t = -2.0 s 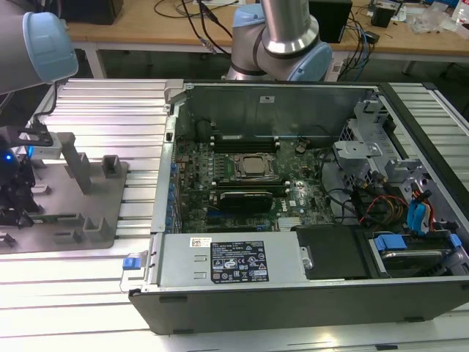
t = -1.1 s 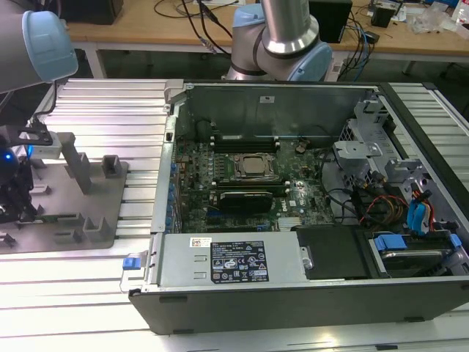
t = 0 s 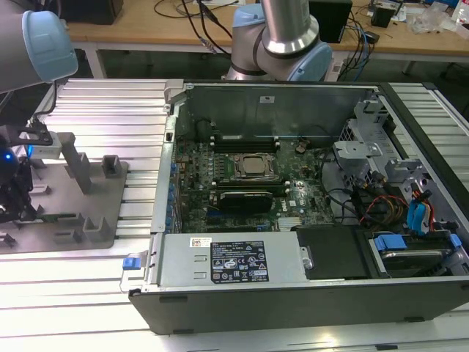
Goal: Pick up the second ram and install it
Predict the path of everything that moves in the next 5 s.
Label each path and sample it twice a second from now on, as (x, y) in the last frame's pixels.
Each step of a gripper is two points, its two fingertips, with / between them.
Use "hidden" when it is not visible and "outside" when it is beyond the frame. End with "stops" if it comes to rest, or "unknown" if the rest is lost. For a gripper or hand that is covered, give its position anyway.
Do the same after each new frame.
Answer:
green RAM stick: (37, 219) (35, 217) (32, 213) (29, 210) (22, 201) (17, 196) (13, 192) (8, 185) (4, 179) (0, 173) (0, 167)
gripper: (32, 229)/(32, 229) (30, 227)/(30, 227) (28, 224)/(28, 224) (24, 220)/(24, 220) (18, 213)/(18, 213) (14, 209)/(14, 209) (10, 205)/(10, 205) (6, 200)/(6, 200) (1, 194)/(1, 194) outside outside

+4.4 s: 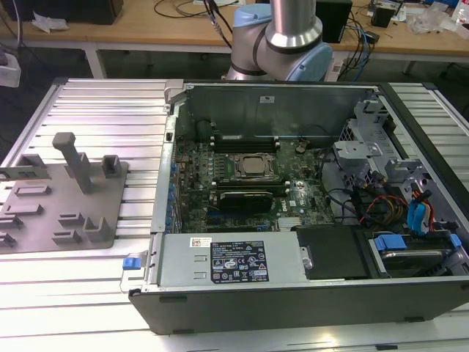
green RAM stick: (0, 174) (0, 168) (0, 163) (0, 156) (0, 148) (0, 141) (0, 132) (0, 126) stops

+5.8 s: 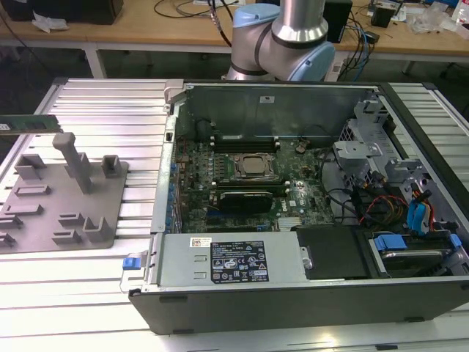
green RAM stick: (0, 125) (21, 125) (38, 125) (55, 125) (70, 125) (83, 125) (98, 125) (114, 125) (132, 125) (150, 125) (168, 125)
gripper: (1, 141)/(1, 141) (18, 141)/(18, 141) (36, 141)/(36, 141) (51, 140)/(51, 140) (66, 140)/(66, 140) (79, 140)/(79, 140) (92, 140)/(92, 140) (105, 140)/(105, 140) (122, 139)/(122, 139) (138, 139)/(138, 139) (158, 139)/(158, 139)

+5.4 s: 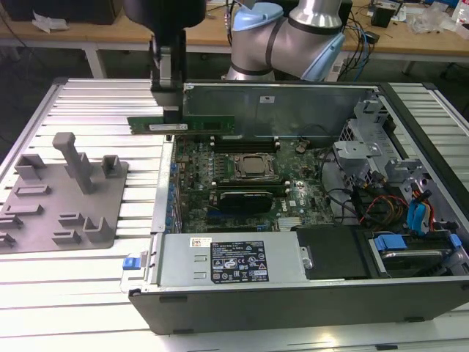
green RAM stick: (182, 125) (207, 125) (226, 125) (248, 125) (272, 125) (271, 132) (268, 138) (267, 146) (265, 148) stops
gripper: (172, 139)/(172, 139) (193, 138)/(193, 138) (218, 138)/(218, 138) (238, 138)/(238, 138) (260, 138)/(260, 138) (261, 143)/(261, 143) (260, 149)/(260, 149) (258, 156)/(258, 156) (257, 160)/(257, 160) (256, 157)/(256, 157) (254, 158)/(254, 158)

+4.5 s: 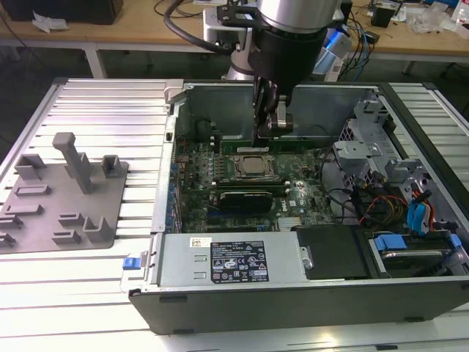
green RAM stick: (263, 147) (262, 147) (260, 146) (259, 146) (257, 145) (256, 148) (255, 153) (254, 157) (253, 162) (252, 166) (252, 166)
gripper: (256, 157)/(256, 157) (254, 158)/(254, 158) (253, 157)/(253, 157) (252, 154)/(252, 154) (250, 149)/(250, 149) (248, 155)/(248, 155) (247, 161)/(247, 161) (246, 166)/(246, 166) (245, 170)/(245, 170) (244, 174)/(244, 174) (244, 174)/(244, 174)

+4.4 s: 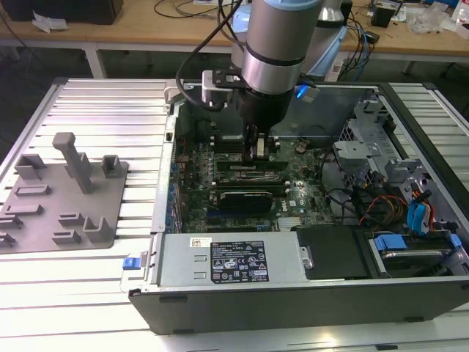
green RAM stick: (252, 166) (252, 166) (252, 167) (252, 168) (252, 169) (252, 171) (252, 173) (252, 174) (252, 175) stops
gripper: (244, 174)/(244, 174) (244, 174)/(244, 174) (244, 174)/(244, 174) (244, 175)/(244, 175) (244, 177)/(244, 177) (244, 179)/(244, 179) (244, 181)/(244, 181) (245, 181)/(245, 181) (245, 182)/(245, 182) stops

